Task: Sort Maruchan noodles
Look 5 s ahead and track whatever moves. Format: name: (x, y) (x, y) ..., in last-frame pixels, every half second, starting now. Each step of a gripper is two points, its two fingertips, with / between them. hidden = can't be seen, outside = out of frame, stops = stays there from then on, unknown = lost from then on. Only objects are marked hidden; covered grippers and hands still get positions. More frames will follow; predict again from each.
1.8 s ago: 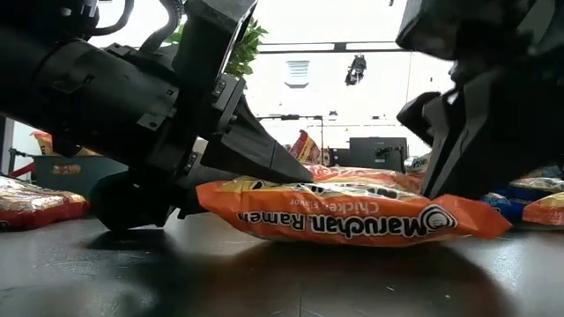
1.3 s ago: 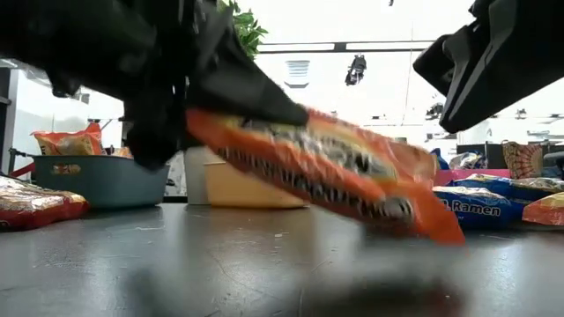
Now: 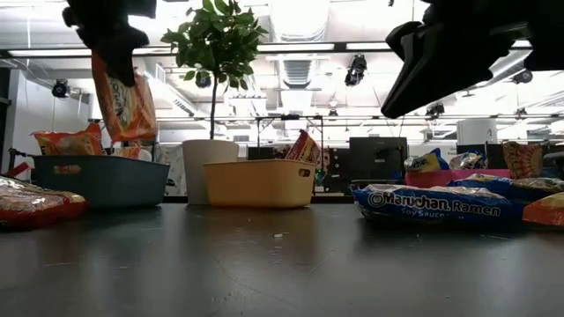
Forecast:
orange chicken ramen packet: (124, 98) (125, 113) (126, 129) (128, 143) (132, 155) stops
blue soy sauce ramen packet: (439, 204) (439, 204) (439, 204) (439, 204) (439, 204) (439, 204) (439, 204) (434, 204) (405, 204) (349, 206) (337, 207)
left gripper: (132, 85)/(122, 81) (133, 101)/(122, 96) (134, 116)/(123, 111) (137, 134)/(126, 128) (145, 155)/(134, 149) (155, 141)/(144, 137) (169, 96)/(161, 92) (185, 45)/(181, 42) (200, 67)/(196, 63) (240, 115)/(235, 112) (286, 168)/(282, 165)
right gripper: (389, 118)/(382, 111) (391, 122)/(383, 115) (392, 126)/(384, 119) (392, 128)/(384, 121) (389, 125)/(382, 118) (389, 114)/(382, 107) (408, 124)/(401, 118) (430, 152)/(422, 148) (406, 182)/(397, 179) (376, 143)/(369, 139) (384, 162)/(378, 158)

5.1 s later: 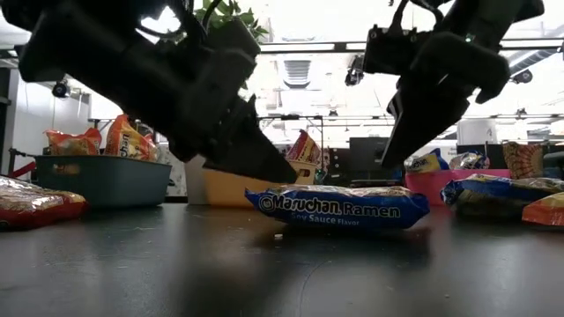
blue soy sauce ramen packet: (337, 207) (329, 202) (327, 200) (325, 199) (324, 196) (333, 177) (354, 134) (397, 103) (426, 109) (435, 134) (441, 154)
left gripper: (296, 179)/(292, 176) (287, 208)/(283, 205) (286, 208)/(282, 206) (285, 209)/(280, 206) (282, 208)/(277, 206) (269, 166)/(265, 163) (249, 61)/(244, 58) (236, 10)/(231, 7) (231, 9)/(226, 7) (226, 18)/(221, 15) (222, 21)/(217, 18)
right gripper: (388, 169)/(382, 165) (372, 173)/(366, 168) (356, 178)/(397, 175) (335, 180)/(391, 189) (322, 180)/(364, 198) (332, 165)/(361, 182) (352, 124)/(376, 138) (392, 100)/(409, 107) (419, 110)/(430, 112) (427, 136)/(437, 135) (431, 156)/(442, 153)

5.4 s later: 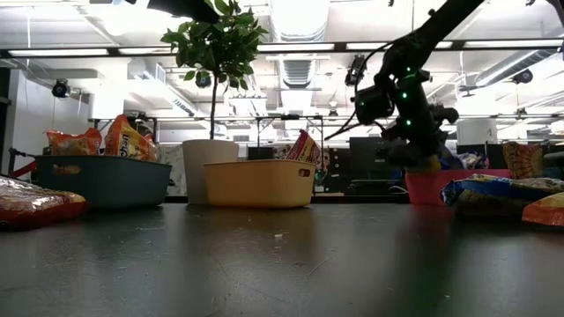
orange chicken ramen packet: (553, 210) (553, 210) (553, 210) (553, 210) (553, 210) (553, 210) (507, 212) (476, 212) stops
left gripper: (219, 20)/(214, 18) (219, 20)/(214, 18) (219, 20)/(214, 18) (219, 20)/(214, 18) (219, 20)/(215, 17) (220, 19)/(216, 17) (221, 21)/(217, 18) (219, 20)/(214, 18) (254, 35)/(246, 37) (313, 82)/(305, 85) (376, 136)/(369, 137)
right gripper: (433, 168)/(445, 165) (434, 162)/(449, 157) (431, 146)/(447, 141) (419, 90)/(433, 92) outside outside outside outside outside outside outside

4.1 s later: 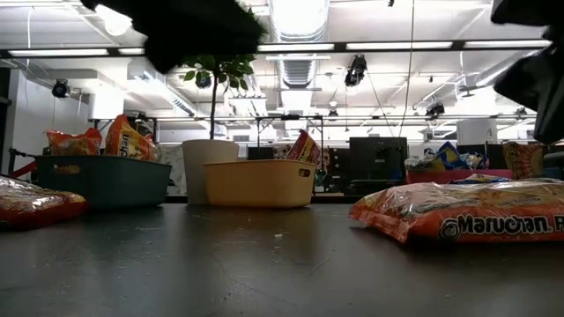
orange chicken ramen packet: (472, 212) (472, 212) (472, 212) (472, 212) (470, 212) (466, 212) (461, 212) (459, 212) (459, 212) (459, 212) (463, 209)
left gripper: (263, 39)/(254, 42) (326, 93)/(318, 95) (389, 147)/(382, 148) (415, 170)/(408, 170) (413, 174)/(406, 173) (406, 180)/(399, 179) (397, 187)/(390, 186) (395, 188)/(385, 189) (398, 185)/(382, 190) (402, 180)/(380, 194) (433, 202)/(401, 210)
right gripper: outside outside (504, 179)/(555, 192) (495, 177)/(547, 190) (482, 166)/(531, 185) (476, 156)/(520, 180) (475, 150)/(514, 176) (475, 148)/(512, 174) stops

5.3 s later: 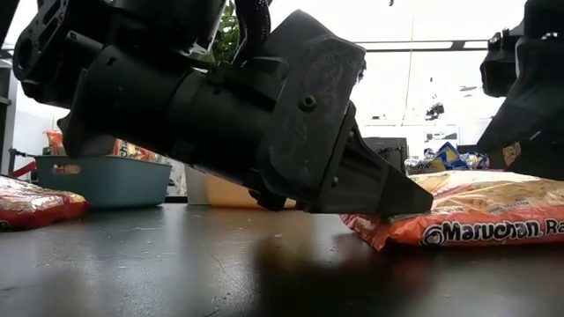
orange chicken ramen packet: (462, 210) (457, 207) (453, 205) (446, 205) (439, 207) (433, 212) (430, 215) (431, 216) (432, 216) (426, 211) (419, 204)
left gripper: (432, 203)/(401, 211) (433, 204)/(403, 212) (434, 205)/(405, 212) (410, 131)/(379, 144) (385, 67)/(351, 86) (385, 120)/(345, 145) (379, 160)/(342, 183) (366, 181)/(342, 192) (353, 201)/(342, 201) (352, 213)/(343, 210) (353, 222)/(344, 220)
right gripper: (478, 148)/(505, 172) (463, 158)/(490, 177) (448, 169)/(475, 183) (444, 172)/(470, 184) (442, 170)/(464, 181) (436, 155)/(449, 163) (450, 151)/(456, 150) (494, 164)/(496, 144) (539, 176)/(536, 139) (513, 171)/(527, 159) (469, 162)/(506, 186)

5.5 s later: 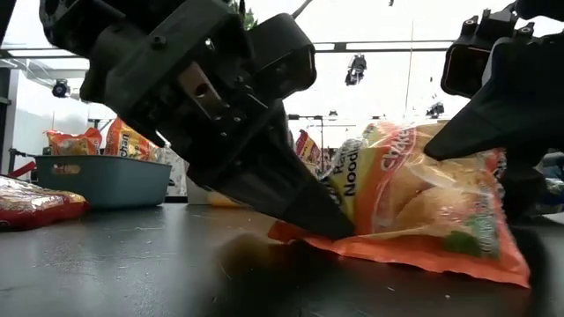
orange chicken ramen packet: (412, 197) (403, 177) (398, 165) (397, 160) (402, 158) (401, 148) (284, 72) (154, 56) (129, 83) (115, 113) (115, 132)
left gripper: (354, 232)/(345, 229) (341, 105)/(295, 119) (349, 64)/(295, 96) (382, 90)/(335, 128) (390, 113)/(363, 129) (386, 107)/(361, 126) (282, 44)/(259, 58) (157, 41)/(141, 42) (134, 73)/(121, 71) (119, 103)/(109, 99) (115, 121)/(107, 114)
right gripper: (426, 152)/(485, 213) (427, 146)/(469, 184) (429, 138)/(464, 166) (431, 131)/(465, 159) (432, 127)/(465, 156) (449, 70)/(486, 116) (419, 51)/(465, 64) (395, 57)/(420, 58) (385, 65)/(399, 58) (379, 71)/(384, 58) (378, 72)/(382, 60)

